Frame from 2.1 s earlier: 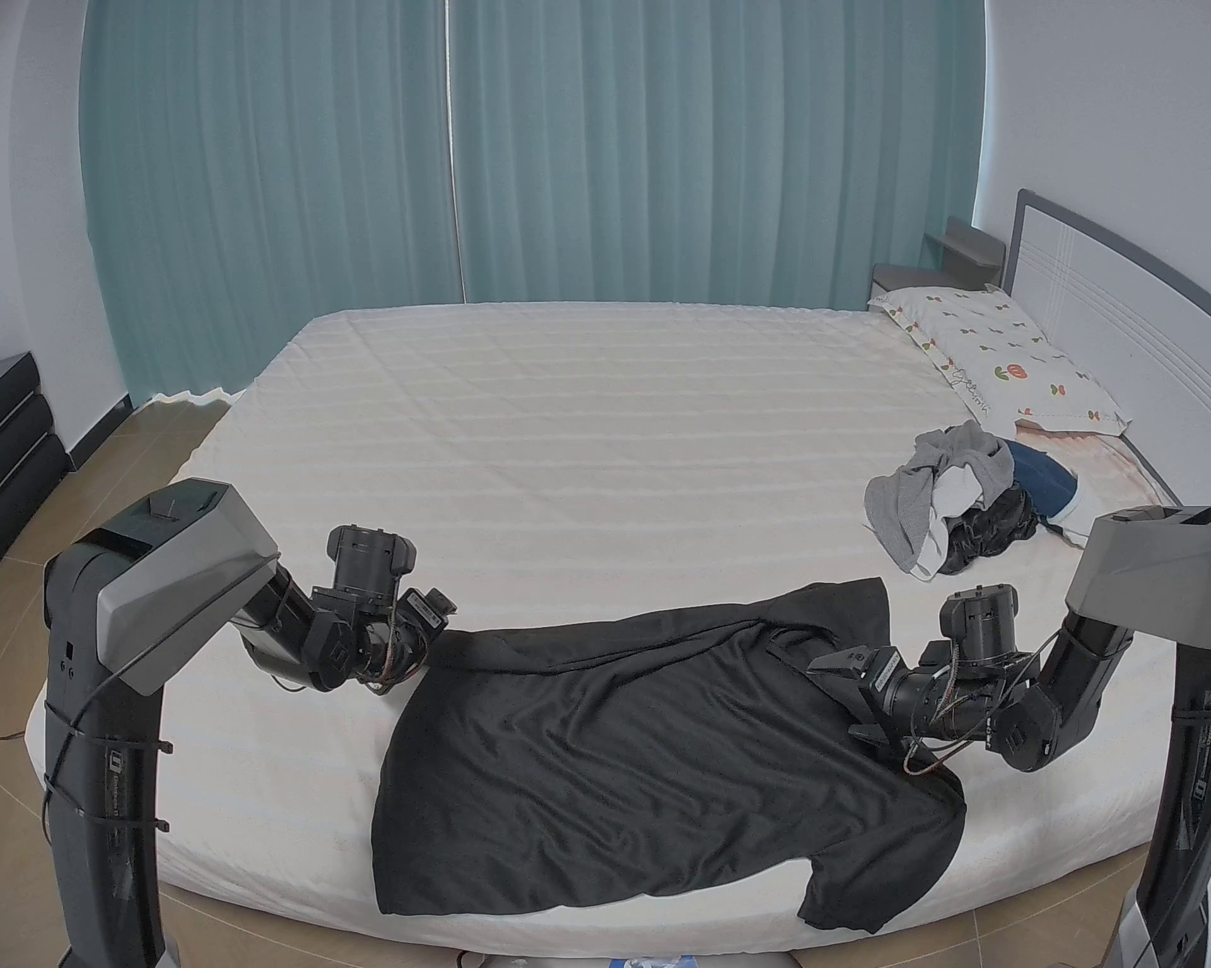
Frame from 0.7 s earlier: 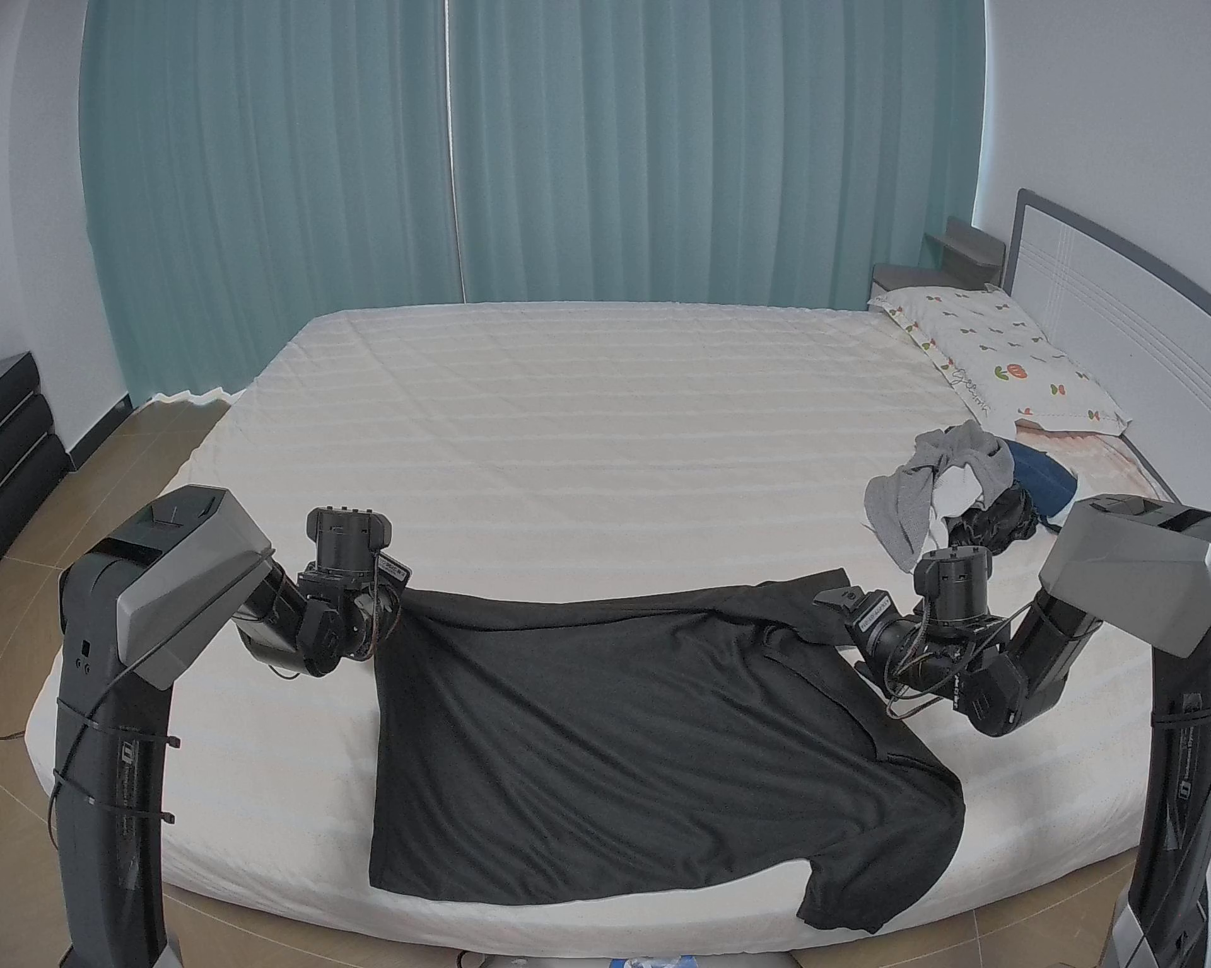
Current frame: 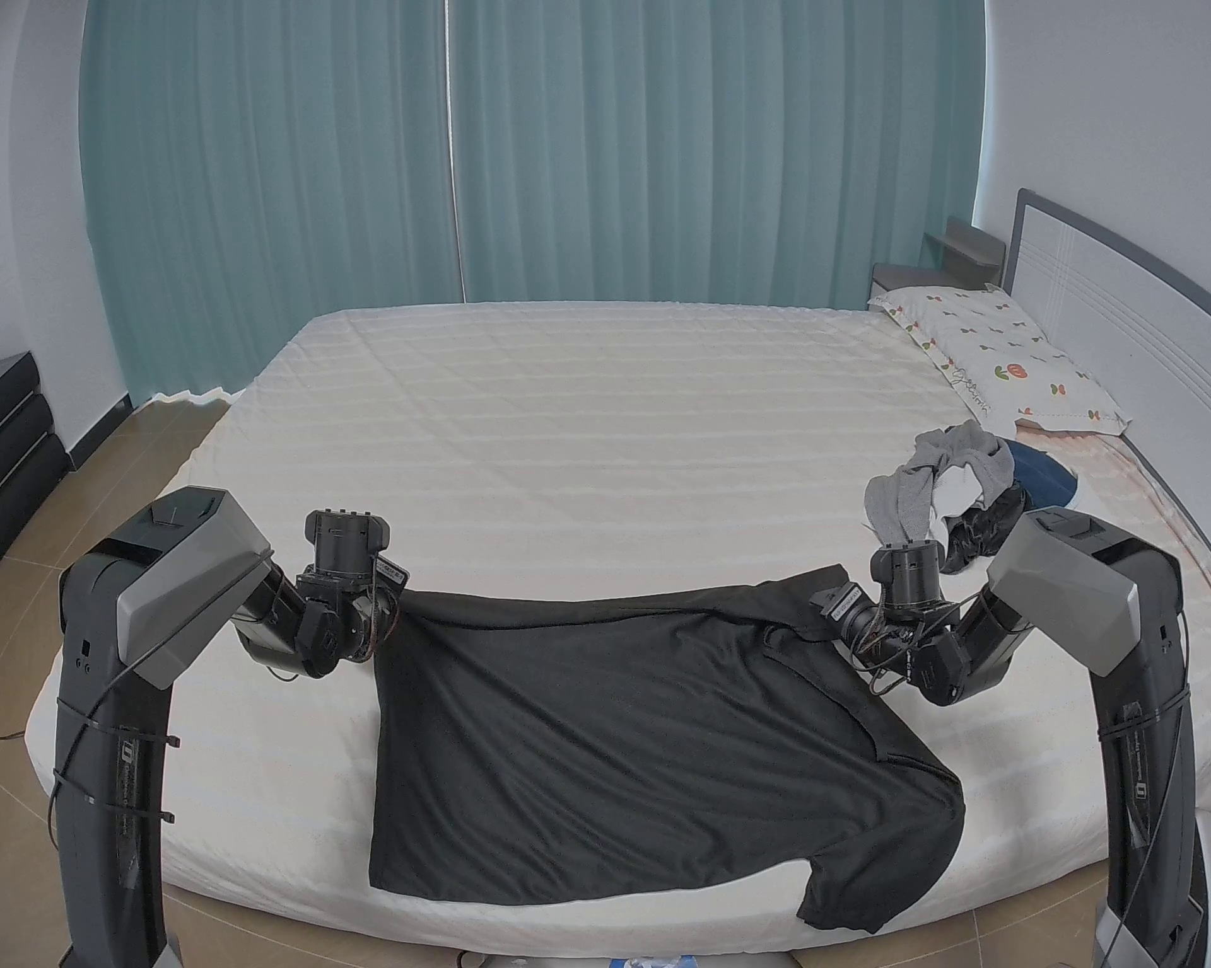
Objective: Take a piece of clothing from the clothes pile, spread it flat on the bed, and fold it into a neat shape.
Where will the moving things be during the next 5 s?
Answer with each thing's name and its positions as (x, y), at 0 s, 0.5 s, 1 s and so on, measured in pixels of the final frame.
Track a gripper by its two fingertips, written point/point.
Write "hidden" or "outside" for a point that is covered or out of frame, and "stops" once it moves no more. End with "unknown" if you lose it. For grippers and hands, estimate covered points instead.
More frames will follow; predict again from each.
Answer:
robot's left gripper: (383, 595)/(384, 592) (384, 590)/(386, 586) (383, 562)/(385, 558) (371, 592)/(401, 528) (364, 607)/(389, 537) (366, 616)/(393, 545) (371, 624)/(401, 555) (373, 634)/(409, 568) (374, 634)/(410, 568) (373, 634)/(410, 568) (372, 639)/(413, 577)
robot's right gripper: (819, 595)/(848, 629) (853, 538)/(856, 541) (841, 452)/(843, 455) (798, 463)/(842, 507) (802, 486)/(852, 525) (805, 514)/(861, 546) (798, 538)/(858, 564) (774, 593)/(845, 599) (768, 610)/(840, 612) (817, 596)/(821, 596) (852, 570)/(855, 571)

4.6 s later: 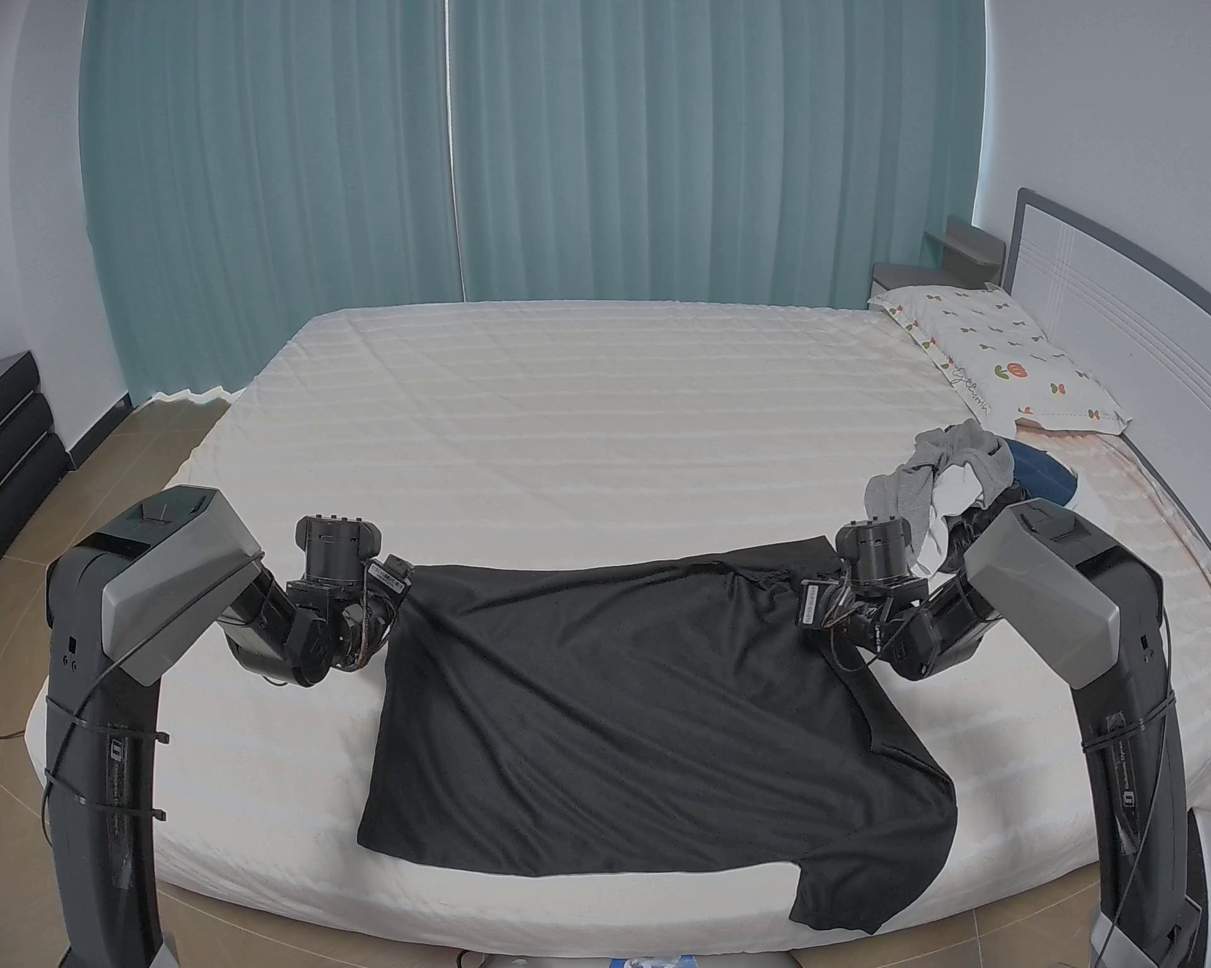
black T-shirt: (647, 720) (649, 720) (649, 720) (649, 720) (650, 720) (653, 718) (658, 717) (658, 717) (658, 717) (658, 717) (662, 695)
robot's left gripper: (372, 634)/(410, 569) (371, 642)/(414, 581) (373, 645)/(417, 587) (373, 646)/(417, 588) (373, 646)/(418, 588) (373, 647)/(418, 589) (373, 648)/(418, 589) (374, 648)/(417, 588) (373, 640)/(411, 575) (373, 649)/(408, 580) (385, 692)/(426, 618)
robot's right gripper: (827, 586)/(831, 586) (852, 572)/(856, 573) (813, 565)/(876, 584) (803, 598)/(869, 601) (843, 596)/(847, 596) (881, 576)/(884, 577) (903, 569)/(906, 570) (879, 556)/(930, 587) (905, 565)/(953, 602) (895, 606)/(940, 654) (898, 635)/(931, 688)

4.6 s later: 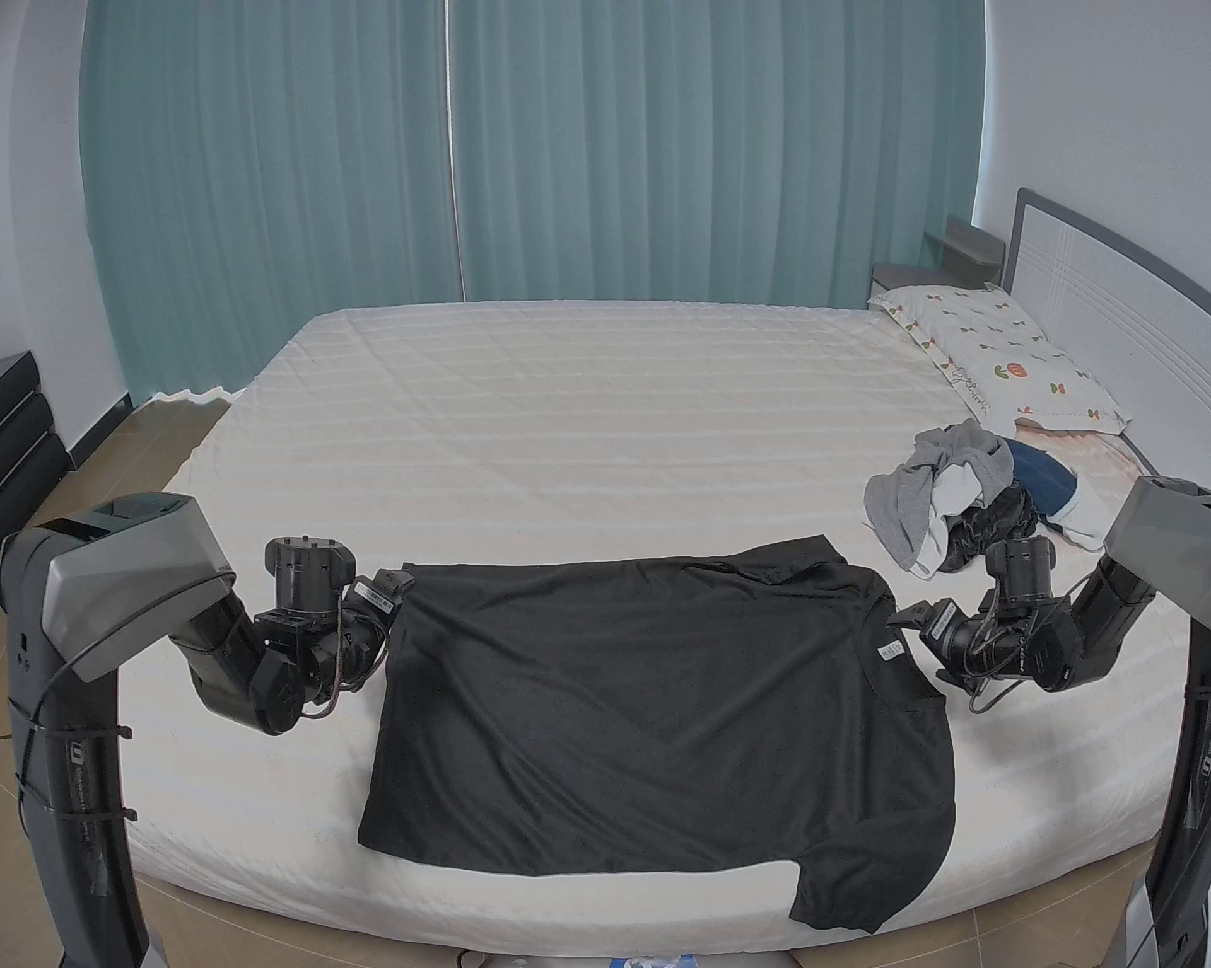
black T-shirt: (658, 717) (662, 690) (667, 664) (667, 644) (651, 647) (635, 651) (628, 652) stops
robot's left gripper: (374, 649)/(409, 578) (390, 711)/(432, 636) (397, 747)/(440, 674) (396, 741)/(438, 667) (379, 736)/(424, 666) (321, 766)/(374, 709) (322, 753)/(374, 696) (343, 741)/(346, 737) (313, 739)/(317, 736) stops
robot's right gripper: (899, 617)/(943, 668) (899, 638)/(930, 690) (899, 672)/(929, 724) (897, 675)/(927, 726) (895, 675)/(925, 725) (894, 679)/(924, 728) (892, 681)/(922, 730) (893, 682)/(925, 731) (880, 698)/(918, 741) (852, 700)/(895, 739) (880, 734)/(882, 736)

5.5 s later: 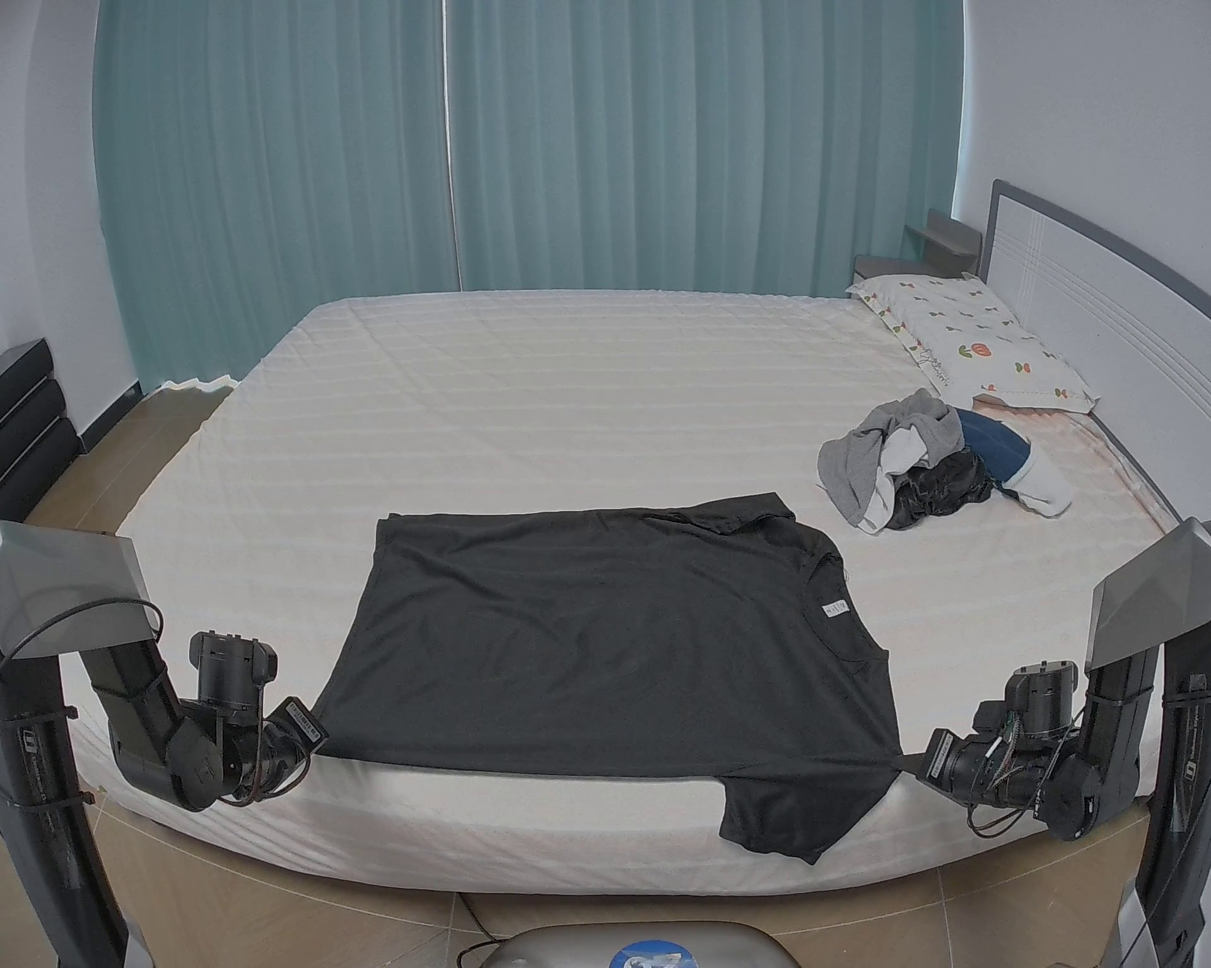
black T-shirt: (623, 654) (623, 660) (618, 664) (614, 669) (610, 685) (619, 706) (641, 710) (653, 717) (653, 726) (653, 742) (653, 743)
robot's left gripper: (304, 748)/(307, 745) (301, 758)/(304, 755) (296, 764)/(318, 745) (281, 741)/(321, 674) (290, 719)/(319, 644) stops
robot's right gripper: (899, 756)/(902, 758) (901, 774)/(904, 775) (891, 757)/(909, 766) (881, 689)/(907, 738) (879, 681)/(903, 734) (878, 682)/(902, 734) (884, 668)/(906, 723) (854, 611)/(887, 669) (800, 516)/(838, 576) (773, 538)/(819, 589) (776, 544)/(791, 558)

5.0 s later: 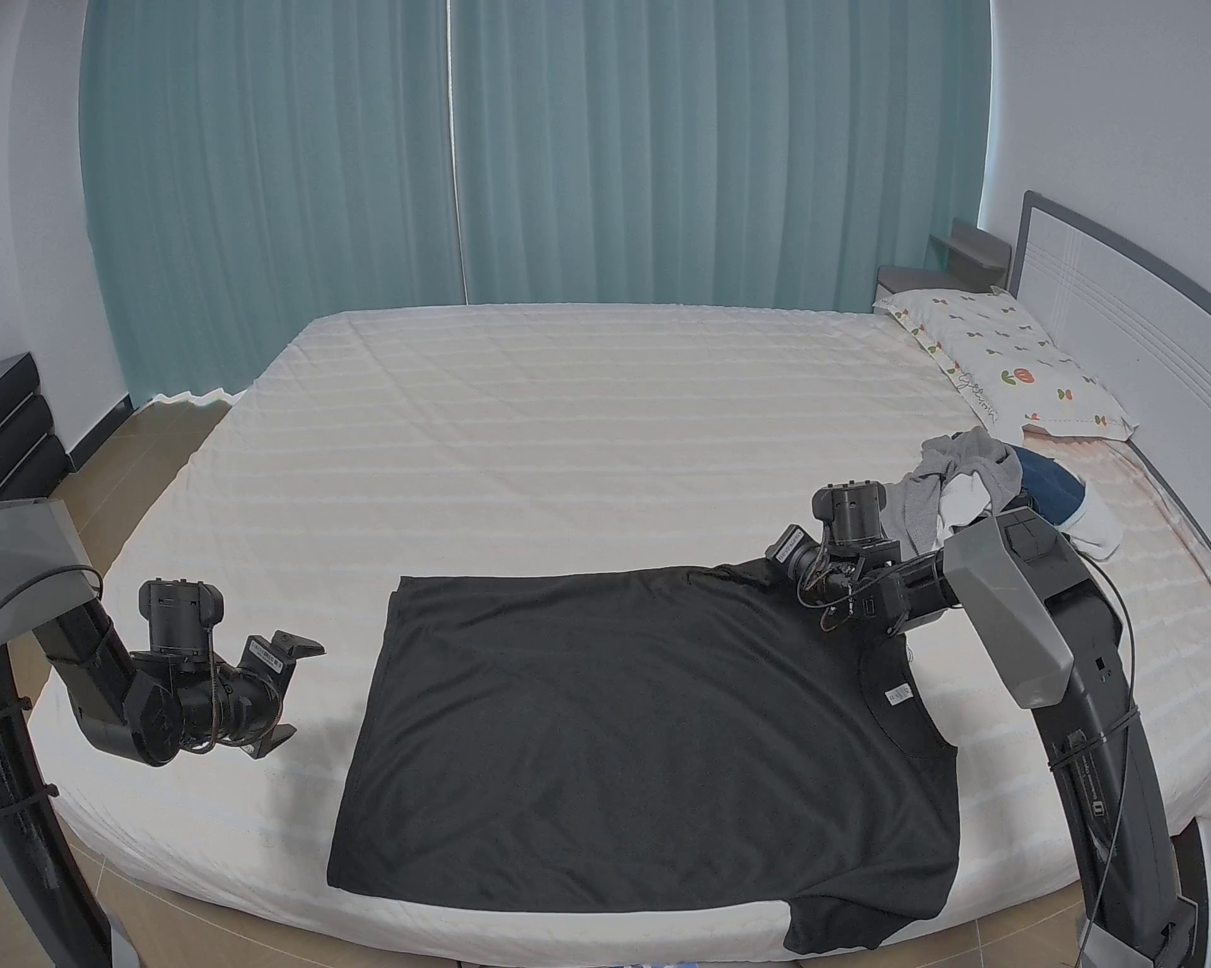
robot's left gripper: (293, 725)/(320, 649) (292, 724)/(320, 649) (293, 725)/(321, 649) (294, 725)/(322, 649) (294, 725)/(321, 649) (294, 724)/(321, 648) (294, 724)/(321, 649) (294, 724)/(321, 649) (302, 692)/(332, 616) (344, 604)/(378, 531) (374, 598)/(411, 535)
robot's right gripper: (776, 544)/(791, 558) (765, 493)/(767, 495) (747, 500)/(781, 527) (764, 510)/(815, 545) (840, 524)/(888, 561) (841, 557)/(888, 591) (865, 578)/(868, 579) (870, 569)/(885, 581) (868, 554)/(902, 608) (881, 557)/(909, 613) (879, 566)/(906, 621)

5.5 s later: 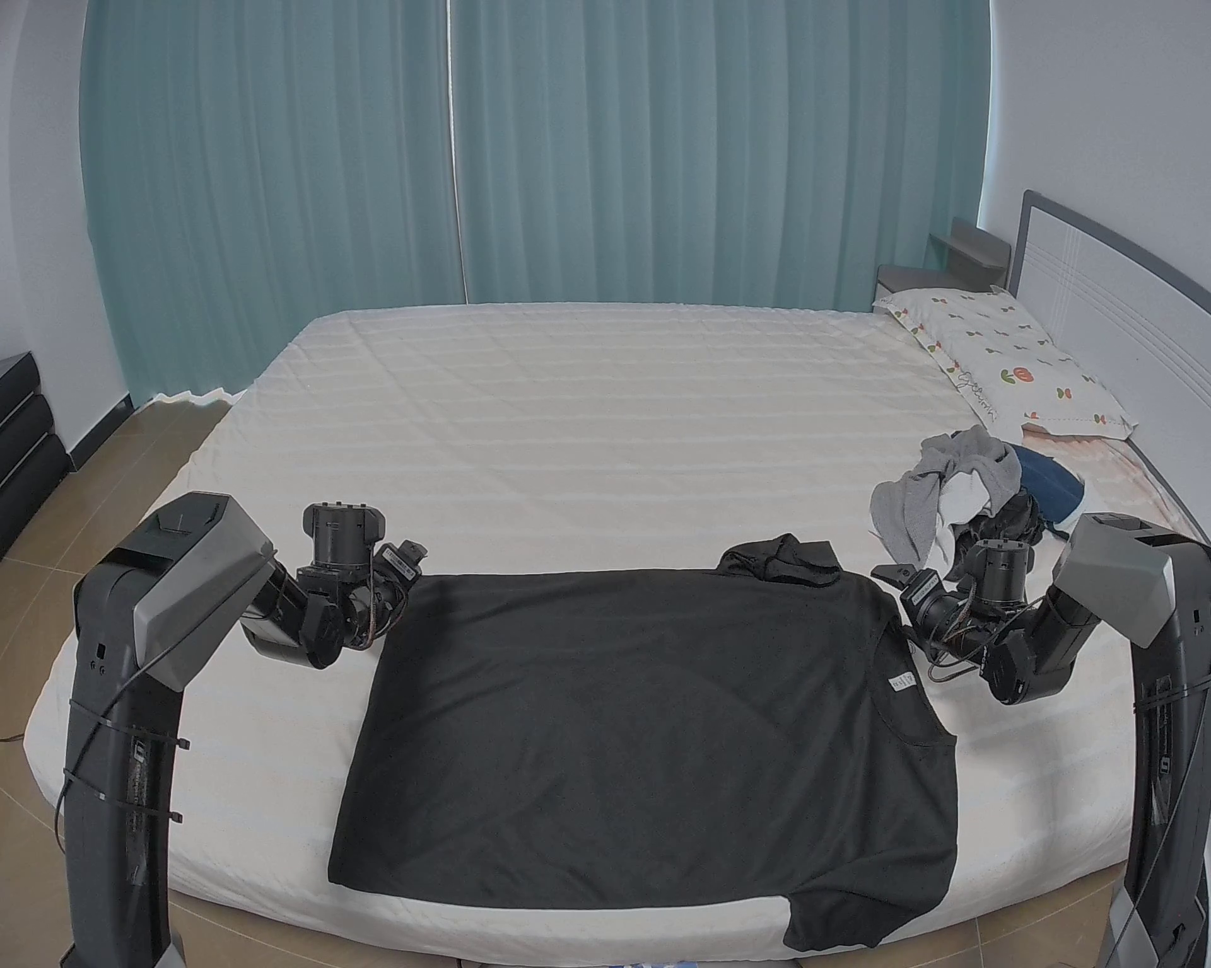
black T-shirt: (655, 739) (655, 739) (655, 739) (654, 739) (653, 738) (653, 732) (654, 724) (654, 716) (654, 701) (653, 683) (653, 671)
robot's left gripper: (379, 609)/(423, 553) (383, 614)/(428, 560) (394, 582)/(397, 579) (384, 571)/(386, 568) (381, 570)/(383, 567) (362, 600)/(398, 540) (355, 628)/(391, 561) (354, 731)/(393, 659) (347, 751)/(392, 685) (341, 747)/(401, 699) (348, 753)/(417, 721)
robot's right gripper: (879, 566)/(906, 621) (878, 566)/(905, 621) (878, 566)/(905, 622) (878, 566)/(905, 622) (878, 566)/(905, 621) (884, 556)/(909, 612) (893, 560)/(920, 617) (904, 614)/(927, 673) (903, 648)/(925, 707) (899, 652)/(922, 710) (895, 656)/(918, 713)

